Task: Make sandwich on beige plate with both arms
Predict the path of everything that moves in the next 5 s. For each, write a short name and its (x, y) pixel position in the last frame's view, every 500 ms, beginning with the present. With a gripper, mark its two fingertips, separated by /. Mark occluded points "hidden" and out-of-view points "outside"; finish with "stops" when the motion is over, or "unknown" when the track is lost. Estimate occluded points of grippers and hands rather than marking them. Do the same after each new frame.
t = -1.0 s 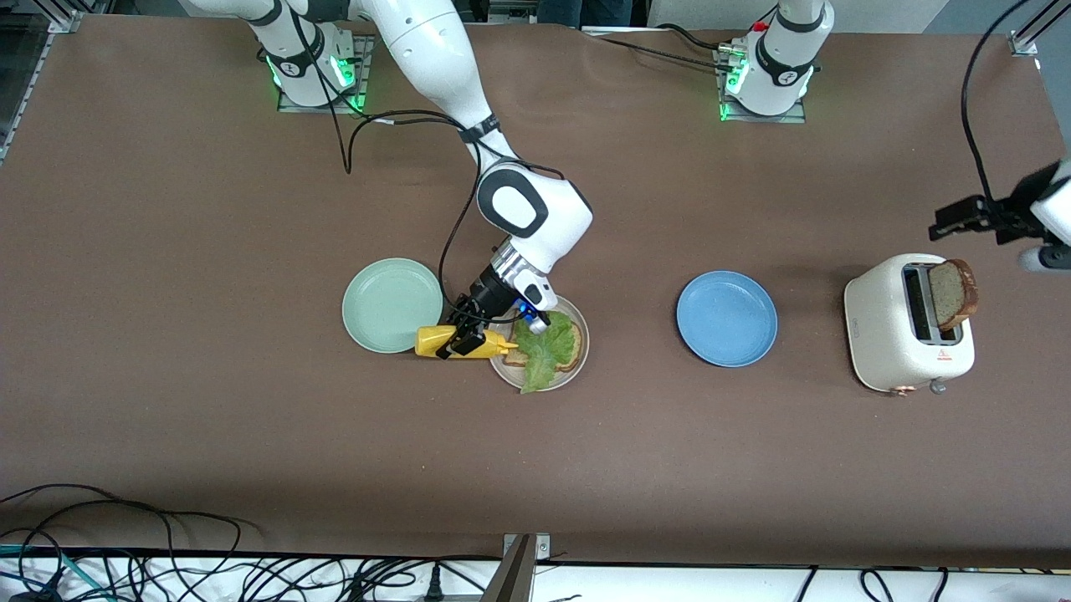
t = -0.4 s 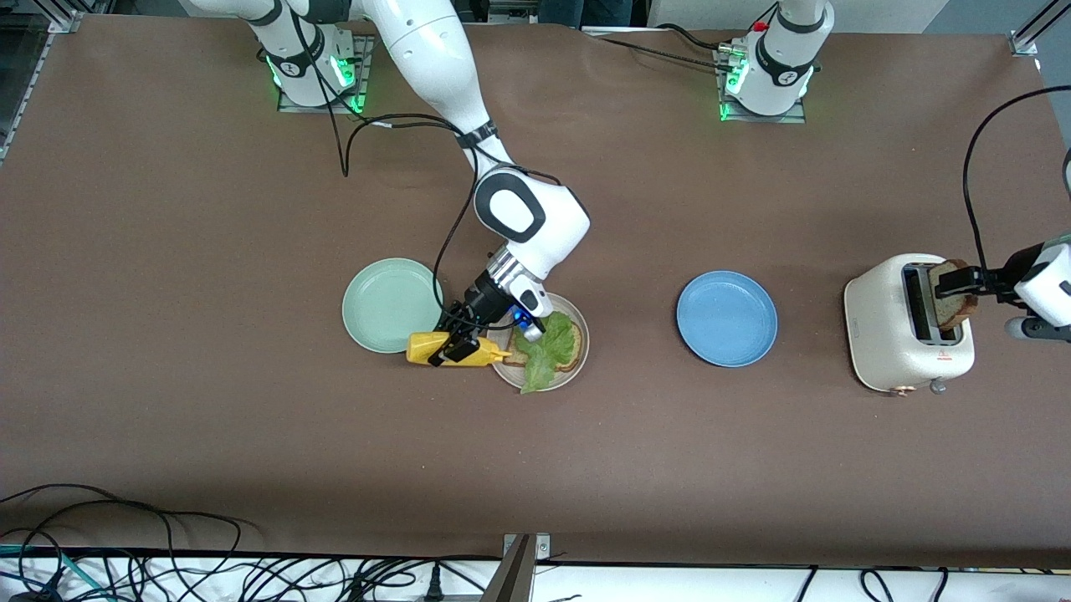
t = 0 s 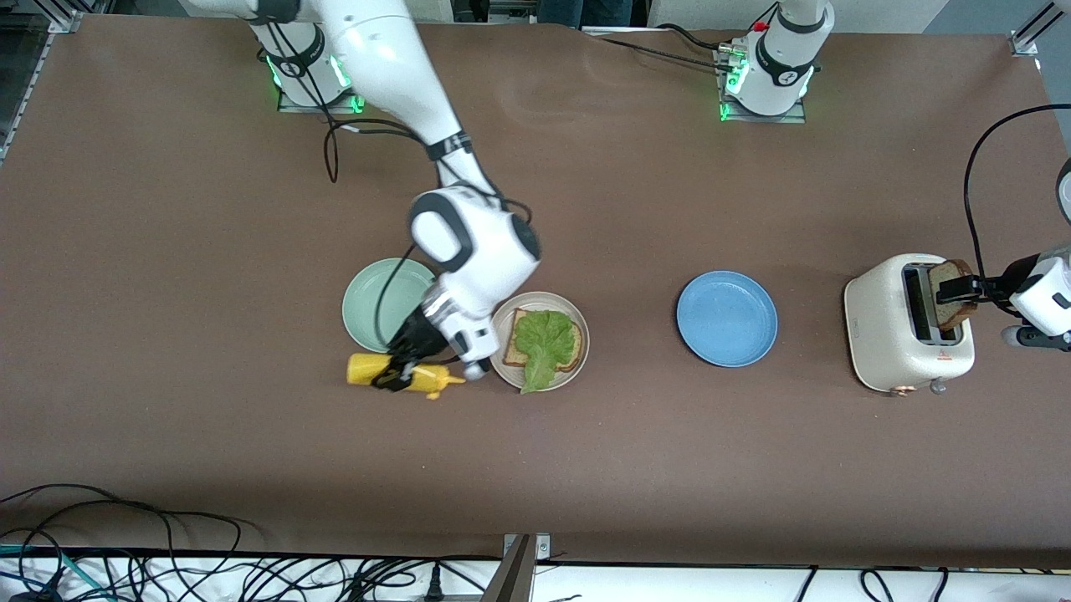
yellow mustard bottle: (397, 373) (286, 396) (199, 378) (178, 336) (185, 311) (206, 308) (218, 306) stops
slice of toasted bread: (951, 294) (951, 294) (950, 293) (948, 279) (883, 271) (740, 269) (610, 271) (542, 289) (535, 327) (534, 336) (537, 338)
robot's left gripper: (941, 298)/(997, 301) (938, 290)/(972, 291) (953, 289)/(960, 290) (974, 270)/(980, 271) (897, 254)/(902, 256) (748, 243)/(752, 245) (623, 265)/(627, 266) (554, 284)/(557, 286) (550, 318)/(553, 321) (549, 315)/(567, 336) (567, 317)/(588, 344)
robot's right gripper: (372, 389)/(374, 379) (277, 405)/(285, 394) (201, 370)/(208, 361) (180, 333)/(186, 323) (210, 323)/(215, 313) (228, 320)/(232, 310) (241, 318)/(245, 309) (242, 320)/(246, 311) (217, 335)/(235, 298) (166, 332)/(187, 290) (117, 348)/(136, 300)

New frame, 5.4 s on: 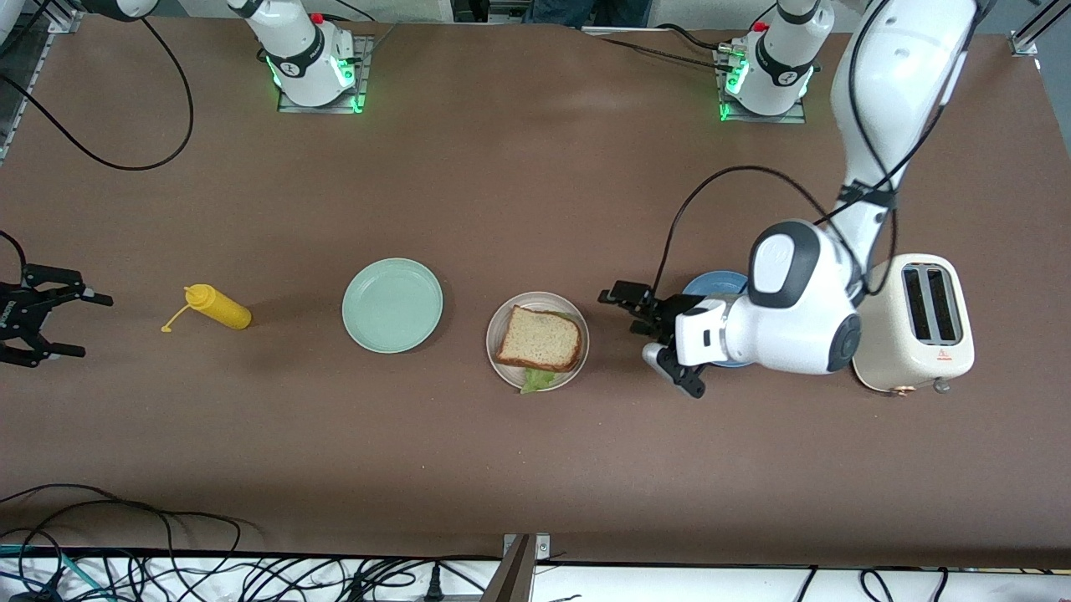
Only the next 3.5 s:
robot's left gripper: (602, 296)/(631, 324) (680, 268)/(727, 292) (764, 240)/(825, 259) (838, 217)/(904, 228) (860, 213)/(927, 220) (856, 205)/(923, 212) stops
robot's right gripper: (88, 350)/(113, 303) (51, 334)/(98, 305) (78, 310)/(140, 306) (104, 289)/(164, 297) (103, 286)/(163, 294) (118, 296)/(177, 303) (97, 303)/(159, 306) (101, 299)/(164, 300)

